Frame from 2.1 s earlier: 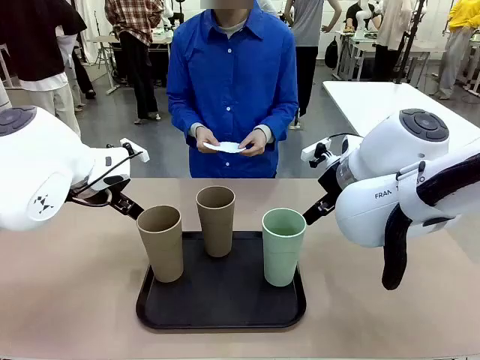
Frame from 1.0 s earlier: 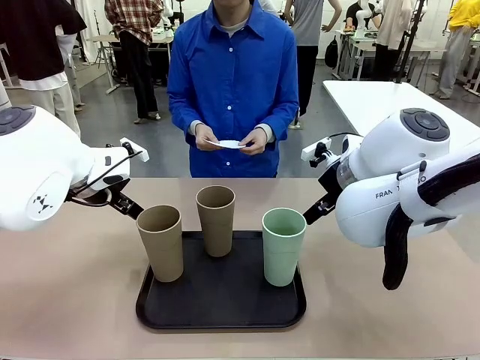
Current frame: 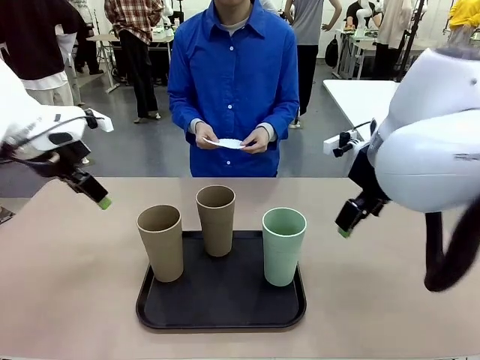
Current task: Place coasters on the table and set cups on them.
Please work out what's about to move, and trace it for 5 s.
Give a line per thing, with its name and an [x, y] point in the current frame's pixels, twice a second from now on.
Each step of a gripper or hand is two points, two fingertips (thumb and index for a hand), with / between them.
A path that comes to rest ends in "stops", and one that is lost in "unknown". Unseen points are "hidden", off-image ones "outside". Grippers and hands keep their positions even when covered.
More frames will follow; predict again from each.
white paper coaster: [230, 143] [230, 144] [230, 143] [230, 143] [230, 143] [230, 142] [232, 142] [234, 139] [233, 166] [230, 206] [231, 208]
hand on the right: [241, 144]/[240, 149] [241, 144]/[240, 149] [241, 144]/[240, 148] [241, 144]/[240, 148] [241, 143]/[239, 148] [241, 143]/[240, 148] [243, 143]/[241, 148] [244, 141]/[242, 145] [242, 165]/[242, 168] [238, 192]/[241, 197] [231, 157]/[231, 164]
robot's left gripper: [105, 207]/[82, 191] [49, 221]/[27, 202] [53, 221]/[30, 203] [45, 190]/[30, 191] outside outside outside stops
robot's right gripper: [373, 215]/[344, 234] [428, 244]/[389, 271] [427, 245]/[388, 272] [445, 247]/[408, 252] outside outside outside stops

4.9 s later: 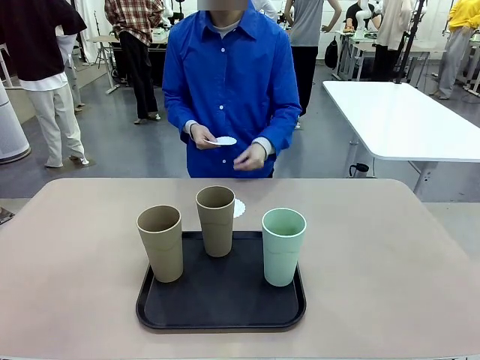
stack of white paper coasters: [221, 141] [211, 144] [206, 146] [210, 148] [216, 148] [221, 148] [226, 148] stops
hand on the left: [216, 141]/[218, 146] [208, 144]/[209, 149] [203, 146]/[205, 151] [208, 147]/[209, 153] [213, 148]/[213, 153] [218, 147]/[217, 153] [223, 147]/[221, 152] stops
hand on the right: [235, 161]/[235, 167] [217, 142]/[215, 148] [213, 144]/[210, 150] [219, 145]/[215, 151] [224, 146]/[220, 151] [228, 146]/[225, 152] [233, 147]/[229, 153] stops
robot's left gripper: outside outside outside outside outside outside [19, 177]/[28, 175] [82, 227]/[90, 202] [98, 233]/[108, 209] [96, 233]/[107, 210] [80, 218]/[105, 196]

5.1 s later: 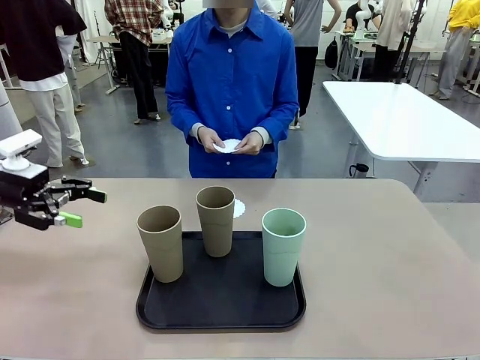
brown cup: [161, 243] [161, 243] [161, 243] [161, 243] [161, 243] [161, 243] [161, 243] [161, 243] [161, 243] [163, 241] [149, 200]
robot's left gripper: [81, 222]/[105, 198] [109, 242]/[123, 215] [125, 259]/[139, 232] [124, 258]/[138, 231] [130, 258]/[145, 232] [141, 260]/[155, 235] [144, 263]/[159, 237] [149, 264]/[164, 238] [159, 268]/[174, 244] [162, 264]/[176, 242] [153, 242]/[166, 218]

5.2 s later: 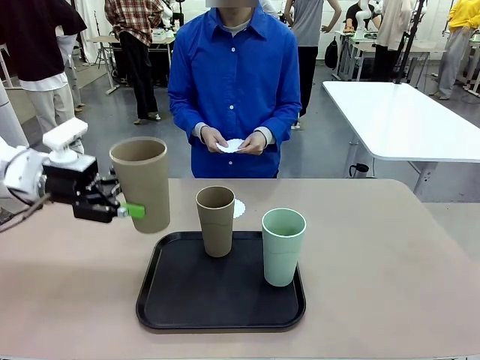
brown cup: [143, 184] [144, 177] [151, 128] [185, 124] [215, 125] [217, 132] [217, 135] [222, 147] [226, 161] [226, 169] [225, 176]
robot's left gripper: [146, 218]/[160, 194] [146, 204]/[159, 182] [157, 153]/[166, 135] [196, 123]/[198, 111] [218, 140]/[220, 129] [221, 153]/[224, 141] [221, 151]/[223, 139] [225, 164]/[228, 150] [230, 178]/[235, 164] [228, 187]/[235, 172] [228, 188]/[234, 173]

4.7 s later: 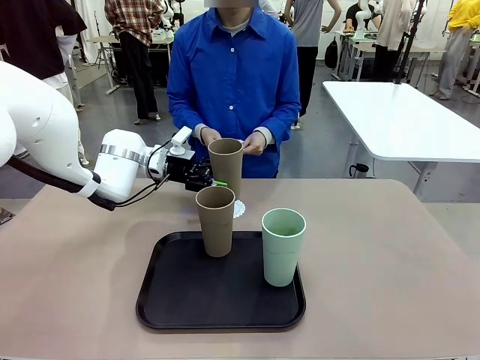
brown cup: [226, 171] [225, 179] [224, 183] [228, 185] stops
robot's left gripper: [228, 187]/[234, 173] [227, 195]/[234, 180] [225, 202]/[234, 186] [228, 203]/[237, 188] [230, 202]/[238, 187] [228, 202]/[237, 186] [228, 203]/[236, 188] [227, 203]/[236, 188] [223, 204]/[234, 189] [216, 199]/[227, 184] [206, 190]/[216, 176]

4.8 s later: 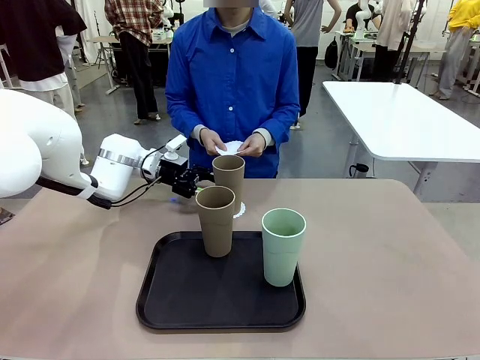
robot's left gripper: [211, 195]/[221, 181] [192, 179]/[199, 164] [166, 187]/[168, 172] [156, 190]/[155, 172] [162, 184]/[155, 165] [160, 185]/[153, 166] [158, 183]/[149, 165] [99, 191]/[79, 179] [42, 194]/[15, 184] [44, 194]/[19, 187] outside

